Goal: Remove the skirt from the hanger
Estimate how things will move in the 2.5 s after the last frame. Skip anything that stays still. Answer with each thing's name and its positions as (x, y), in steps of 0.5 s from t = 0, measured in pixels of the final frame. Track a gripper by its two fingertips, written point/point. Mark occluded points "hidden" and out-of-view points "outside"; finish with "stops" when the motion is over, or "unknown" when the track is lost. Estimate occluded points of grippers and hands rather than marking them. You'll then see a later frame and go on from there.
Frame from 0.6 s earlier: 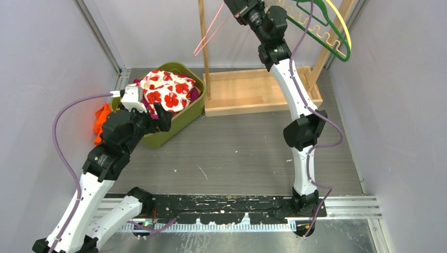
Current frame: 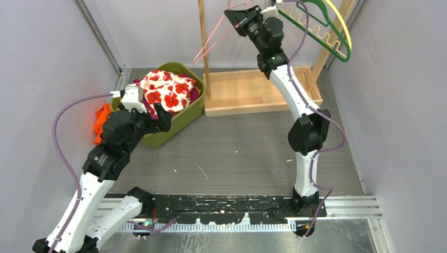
pink wire hanger: (221, 26) (230, 31) (226, 30) (230, 31) stops
robot's left gripper: (149, 111)/(171, 112) (149, 112)/(173, 113) (145, 115)/(169, 114) (145, 118)/(169, 116) (144, 117)/(168, 114) (141, 116)/(165, 112)
robot's right gripper: (226, 13)/(226, 13) (225, 23)/(234, 28) (215, 51)/(232, 47) (240, 98)/(260, 90) (253, 98)/(275, 94) (252, 98)/(274, 95)

